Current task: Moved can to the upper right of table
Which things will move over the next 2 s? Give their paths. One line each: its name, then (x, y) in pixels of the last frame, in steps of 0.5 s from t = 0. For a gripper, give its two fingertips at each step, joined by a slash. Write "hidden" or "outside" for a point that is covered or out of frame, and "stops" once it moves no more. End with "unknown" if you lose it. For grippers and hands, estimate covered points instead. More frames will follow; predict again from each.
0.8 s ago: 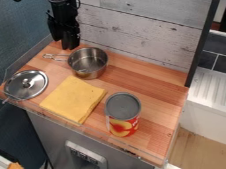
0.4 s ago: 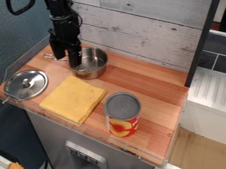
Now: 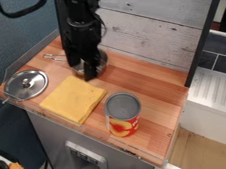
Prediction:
red peach can: (123, 115) (123, 116) (125, 120) (124, 117) (125, 107)
black robot gripper: (73, 66)/(89, 80) (93, 103)/(110, 125) (100, 119)/(121, 143) (111, 110)/(133, 129) (115, 100)/(137, 116)

